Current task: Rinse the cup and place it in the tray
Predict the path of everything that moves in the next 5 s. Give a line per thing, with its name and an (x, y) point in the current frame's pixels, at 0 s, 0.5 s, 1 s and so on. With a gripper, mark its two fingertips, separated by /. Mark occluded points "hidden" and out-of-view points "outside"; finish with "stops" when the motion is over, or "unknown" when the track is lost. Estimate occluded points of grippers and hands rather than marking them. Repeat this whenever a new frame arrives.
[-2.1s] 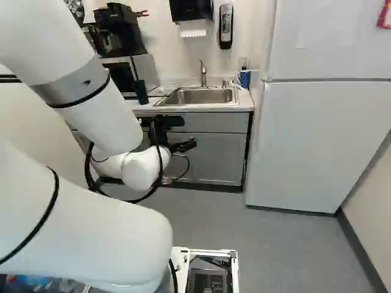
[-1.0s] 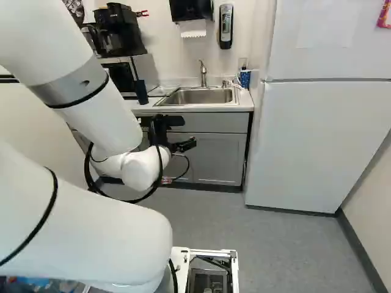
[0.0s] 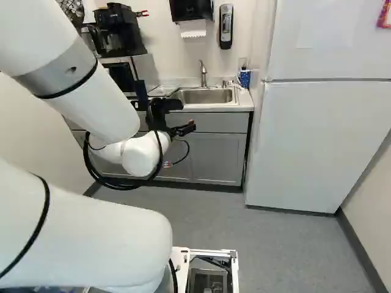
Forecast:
black robot gripper: (163, 121)/(192, 122) (164, 112)/(194, 113) (166, 106)/(195, 106) (167, 101)/(196, 101) (169, 96)/(198, 97) (170, 92)/(199, 93) (171, 88)/(200, 89) (171, 84)/(201, 84) (171, 78)/(201, 79) (172, 72)/(202, 73) (172, 68)/(202, 70)

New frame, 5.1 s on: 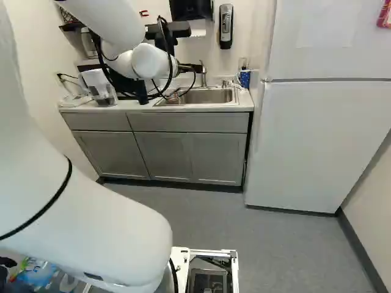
metal faucet handle: (202, 65) (202, 65) (202, 65) (201, 65) (206, 65) (214, 66) (223, 67) stops

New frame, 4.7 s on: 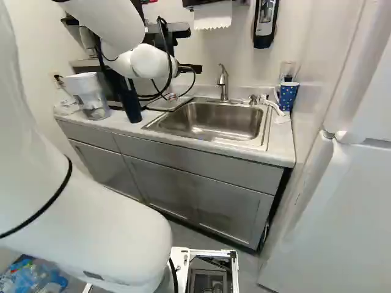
black robot gripper: (172, 68)/(202, 69) (172, 68)/(202, 69) (172, 68)/(202, 69) (172, 68)/(202, 69) (172, 68)/(202, 69) (174, 67)/(203, 69) (181, 67)/(209, 68) (189, 66)/(215, 67) (193, 67)/(218, 68) stops

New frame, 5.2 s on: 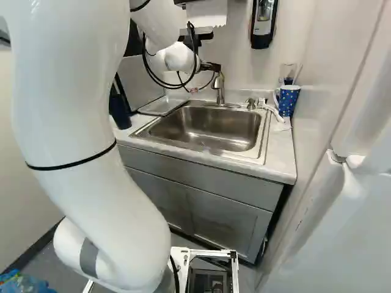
black robot gripper: (196, 67)/(220, 68) (195, 65)/(219, 67) (195, 64)/(219, 65) (195, 63)/(219, 65) (195, 65)/(219, 66) (196, 64)/(220, 65) (197, 63)/(220, 64) (197, 61)/(221, 63) (197, 60)/(221, 61) (196, 58)/(221, 59) (196, 54)/(221, 56)

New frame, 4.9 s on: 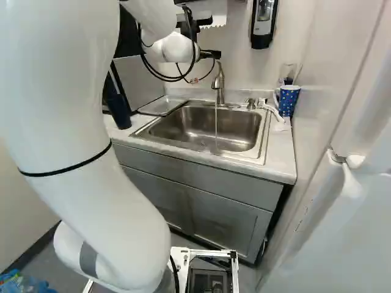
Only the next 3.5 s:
black robot gripper: (195, 54)/(221, 55) (196, 57)/(222, 58) (197, 63)/(224, 65) (197, 73)/(225, 76) (194, 85)/(224, 89) (190, 96)/(222, 100) (188, 103)/(221, 107) (187, 108)/(220, 111)

